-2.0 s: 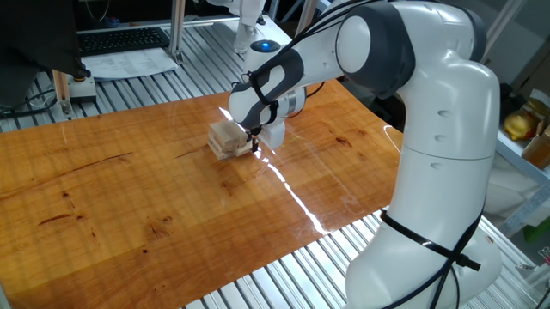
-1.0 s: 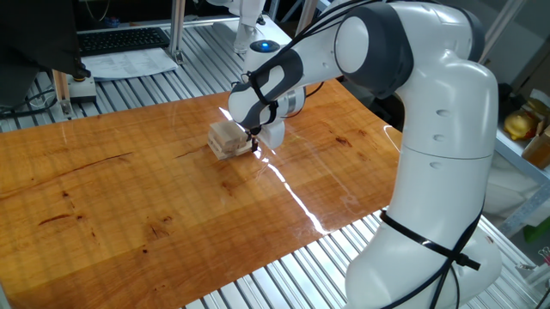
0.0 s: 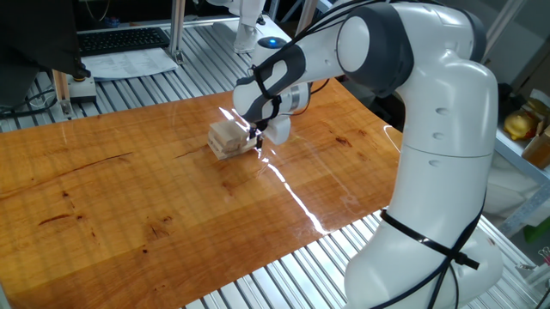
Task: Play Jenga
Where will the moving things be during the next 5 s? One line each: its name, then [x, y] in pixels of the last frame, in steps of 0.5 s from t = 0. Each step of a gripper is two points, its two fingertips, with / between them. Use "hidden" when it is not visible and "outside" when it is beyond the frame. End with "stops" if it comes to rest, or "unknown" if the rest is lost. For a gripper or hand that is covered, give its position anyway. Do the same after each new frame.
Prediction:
wooden Jenga block: [247, 146] [251, 145] [253, 145] [259, 144] [261, 143] [266, 142] [268, 141] [272, 139] stops
gripper: [256, 147]/[252, 143] [260, 147]/[256, 143] [262, 146]/[258, 142] [266, 145]/[261, 141] [269, 145]/[265, 141] [270, 145]/[266, 142] [275, 142]/[269, 139] [276, 142]/[271, 139] stops

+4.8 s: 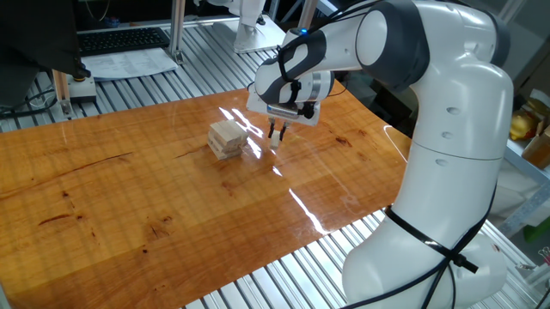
wooden Jenga block: [275, 139] [276, 139] [276, 148] stops
gripper: [278, 139]/[272, 138] [278, 138]/[272, 137] [278, 138]/[272, 137] [278, 138]/[272, 137] [288, 139]/[261, 135] [288, 136]/[261, 133] stops

